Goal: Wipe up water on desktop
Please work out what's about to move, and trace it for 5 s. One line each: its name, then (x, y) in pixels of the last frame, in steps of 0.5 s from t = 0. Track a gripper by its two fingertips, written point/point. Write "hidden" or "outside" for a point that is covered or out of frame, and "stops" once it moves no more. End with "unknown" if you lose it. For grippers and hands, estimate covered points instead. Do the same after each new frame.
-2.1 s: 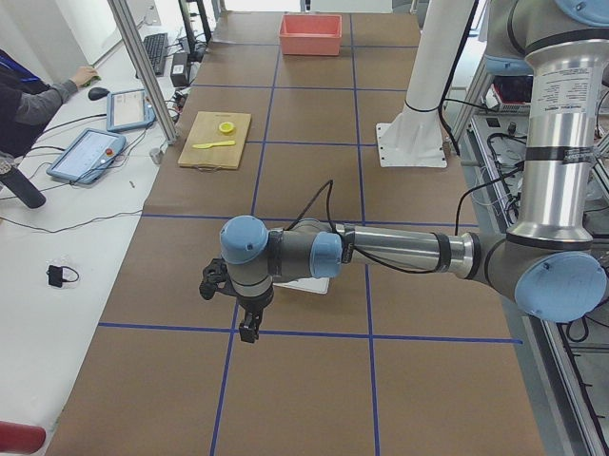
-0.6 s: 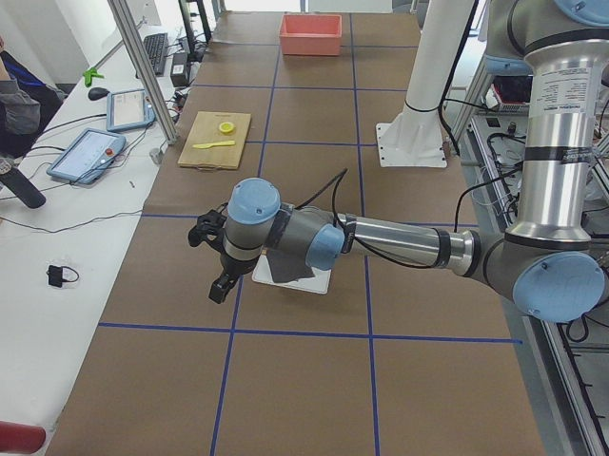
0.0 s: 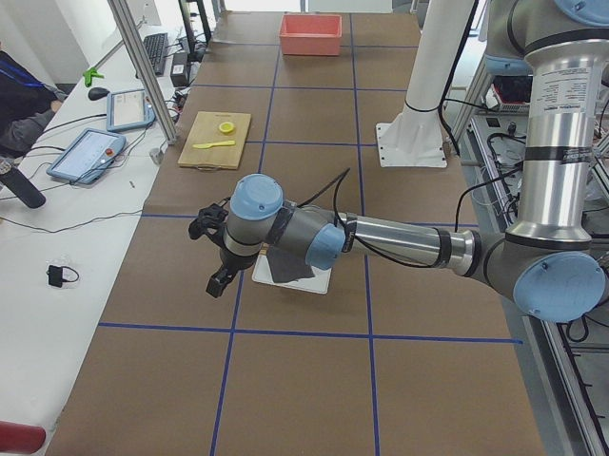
dark grey cloth: (292, 260) (292, 260) (292, 260) (292, 260) (293, 260) (293, 259) (281, 251) (265, 239) (253, 219) (251, 173) (256, 140)
robot's left gripper: (217, 291)/(241, 265) (239, 280)/(254, 253) (265, 268)/(274, 242) (272, 260)/(279, 242) (275, 255)/(276, 252) (275, 255)/(276, 253) (275, 249)/(275, 249) (255, 236)/(255, 235) (229, 195)/(229, 195) (234, 155)/(234, 155) (247, 126)/(247, 125)
robot's right gripper: (305, 1)/outside (305, 1)/outside (306, 2)/outside (306, 2)/outside (306, 2)/outside (306, 2)/outside (306, 2)/outside (305, 0)/outside outside (296, 11)/(290, 3) (287, 30)/(281, 21)

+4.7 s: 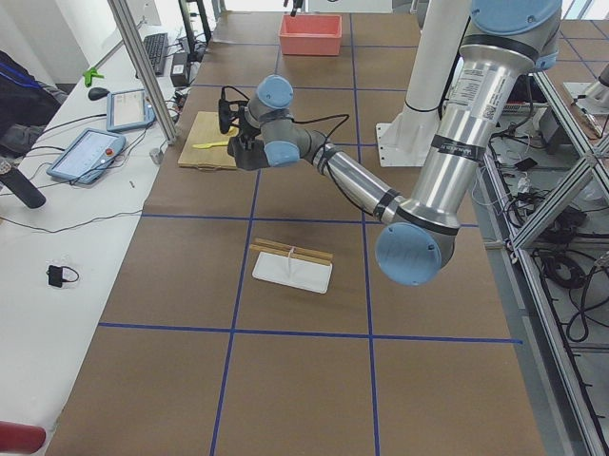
dark grey cloth: (250, 153) (261, 131) (272, 109) (283, 87) (293, 75) (295, 73) (296, 74) (296, 75) (296, 79) (295, 88) (293, 98)
robot's left gripper: (239, 141)/(239, 141) (254, 113)/(254, 113) (267, 92)/(267, 91) (277, 75)/(277, 74) (286, 64)/(286, 63) (289, 63)/(289, 62) (289, 64)/(289, 63) (289, 64)/(289, 64) (288, 74)/(288, 73) (288, 81)/(286, 75) (282, 106)/(279, 82)
robot's right gripper: (293, 18)/(286, 9) (285, 41)/(280, 31) (288, 66)/(282, 55) (293, 80)/(287, 67) (299, 86)/(293, 73) (301, 89)/(295, 77) (297, 84)/(297, 83) (297, 83)/(297, 83) (297, 81)/(297, 81) (297, 80)/(297, 80) (294, 75)/(294, 74)

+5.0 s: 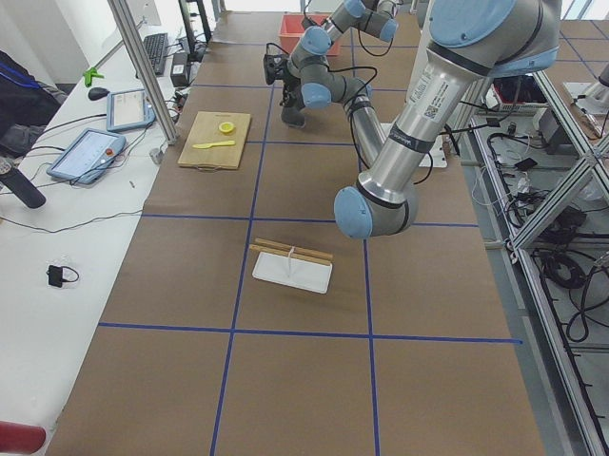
dark grey cloth: (293, 98) (287, 92) (283, 89) (284, 92) (286, 101) (288, 112) (290, 123) (294, 121) (301, 111) (307, 100) (311, 86)
robot's left gripper: (282, 105)/(279, 82) (264, 138)/(269, 116) (236, 194)/(252, 176) (211, 275)/(234, 249) (217, 303)/(236, 273) (217, 304)/(235, 274) stops
robot's right gripper: (294, 75)/(294, 75) (284, 65)/(284, 65) (281, 59)/(281, 59) (291, 62)/(291, 61) (307, 72)/(307, 72) (310, 95)/(310, 95) (294, 119)/(294, 119) (289, 129)/(289, 129) (306, 107)/(306, 107) (317, 76)/(317, 75) (320, 65)/(320, 65)

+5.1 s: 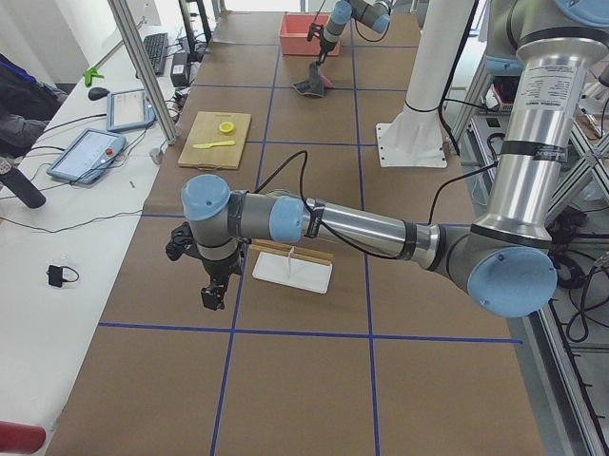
dark grey cloth: (312, 83) (308, 102) (305, 120) (305, 123) (307, 117) (312, 99) (312, 73) (311, 45) (311, 16) (321, 10) (333, 14)
robot's left gripper: (220, 307)/(238, 276) (221, 307)/(238, 276) (221, 307)/(238, 276) (221, 307)/(238, 276) (222, 310)/(239, 279) (244, 329)/(257, 296) (270, 329)/(279, 295) (275, 329)/(283, 295) (278, 332)/(286, 297) stops
robot's right gripper: (315, 72)/(315, 72) (306, 110)/(306, 110) (307, 127)/(307, 127) (308, 127)/(308, 127) (318, 101)/(318, 101) (318, 73)/(318, 72) (307, 50)/(307, 50) (302, 18)/(302, 18) outside outside outside

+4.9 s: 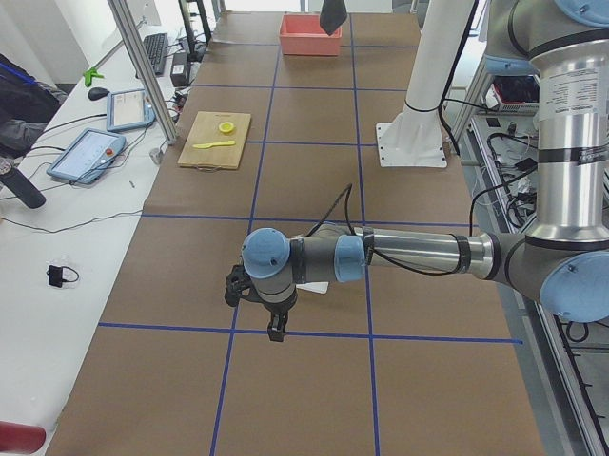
dark grey cloth: (332, 13) (334, 14) (333, 15) (328, 25) (324, 33) stops
robot's right gripper: outside outside outside outside outside outside outside (320, 5)/outside (315, 12)/(316, 3) stops

